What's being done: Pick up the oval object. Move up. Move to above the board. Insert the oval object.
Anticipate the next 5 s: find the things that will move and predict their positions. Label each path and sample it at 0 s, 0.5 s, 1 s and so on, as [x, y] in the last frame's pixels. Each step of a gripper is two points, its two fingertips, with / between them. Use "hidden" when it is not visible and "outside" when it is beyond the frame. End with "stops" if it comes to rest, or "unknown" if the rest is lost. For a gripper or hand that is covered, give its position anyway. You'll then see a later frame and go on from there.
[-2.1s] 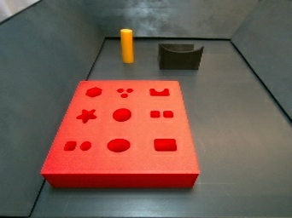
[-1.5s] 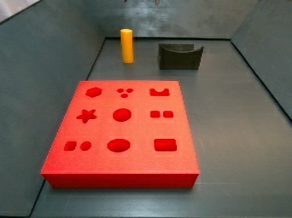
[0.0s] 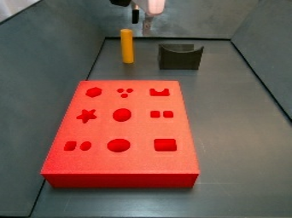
orange oval peg: [127, 46] [127, 46] [127, 46] [127, 46] [127, 45] [127, 45] [127, 39] [125, 24] [120, 10] [117, 1] hidden
gripper: [147, 35]/[137, 25] [141, 35]/[140, 24] [129, 41]/[131, 30] [123, 37]/[126, 32] [123, 37]/[126, 32] [121, 38]/[124, 33] [121, 30]/[125, 25] [119, 14]/[122, 10] outside outside outside

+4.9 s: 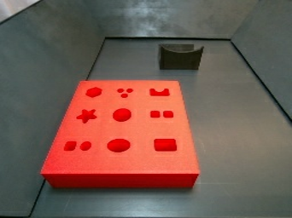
orange oval peg: hidden hidden hidden [149, 1] [146, 1] [142, 2] [135, 7] [115, 27] [108, 57] [121, 83] [118, 90]
gripper: outside outside outside outside outside outside outside outside [118, 45]/[91, 43] [133, 70]/[109, 68] [129, 79]/[105, 78]

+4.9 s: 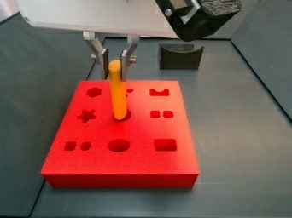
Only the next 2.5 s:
orange oval peg: [118, 90] [120, 93] [123, 97] [126, 101] [128, 103] [130, 106]
red board with shaped holes: [123, 134] [124, 134] [125, 135] [126, 135] [128, 133] [130, 131]
gripper: [130, 79]/[105, 77] [130, 81]/[106, 79] [136, 84]/[112, 82] [139, 97]/[116, 96] [140, 106]/[118, 105] [143, 103]/[122, 102]

